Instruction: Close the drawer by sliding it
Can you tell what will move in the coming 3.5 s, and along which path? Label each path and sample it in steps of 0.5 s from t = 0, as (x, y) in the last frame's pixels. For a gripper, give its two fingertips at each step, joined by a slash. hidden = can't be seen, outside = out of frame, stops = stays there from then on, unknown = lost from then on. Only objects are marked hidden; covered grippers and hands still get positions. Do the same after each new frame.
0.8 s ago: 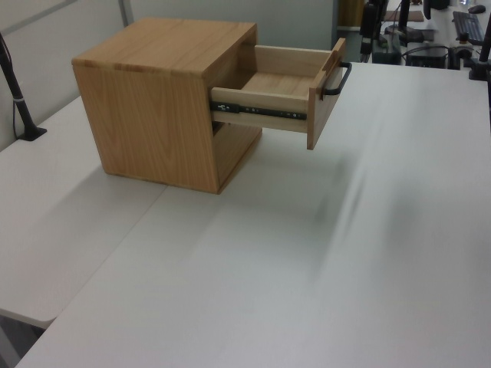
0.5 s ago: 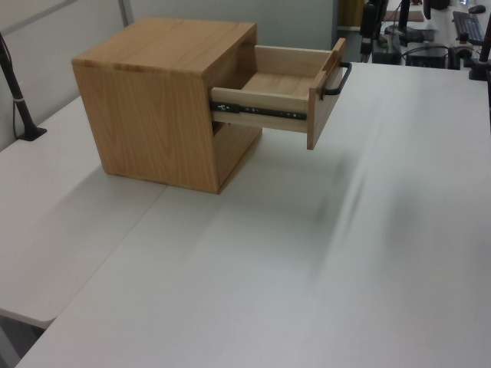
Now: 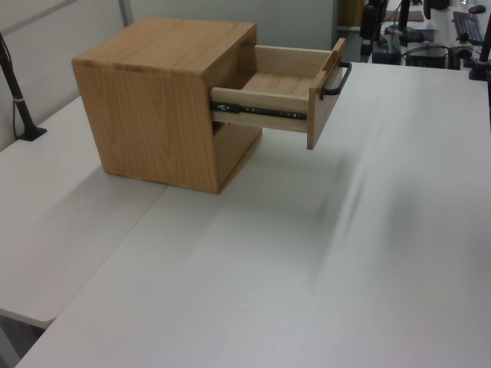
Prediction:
wooden drawer with black handle: (281, 89) (281, 89) (270, 87) (222, 82) (202, 79) (187, 77) stops
gripper: (374, 41)/(366, 55) (372, 59)/(370, 71) (342, 84)/(342, 84) (293, 78)/(293, 78) (254, 72)/(254, 72) (282, 79)/(281, 79) (360, 49)/(356, 50) (378, 42)/(359, 56)

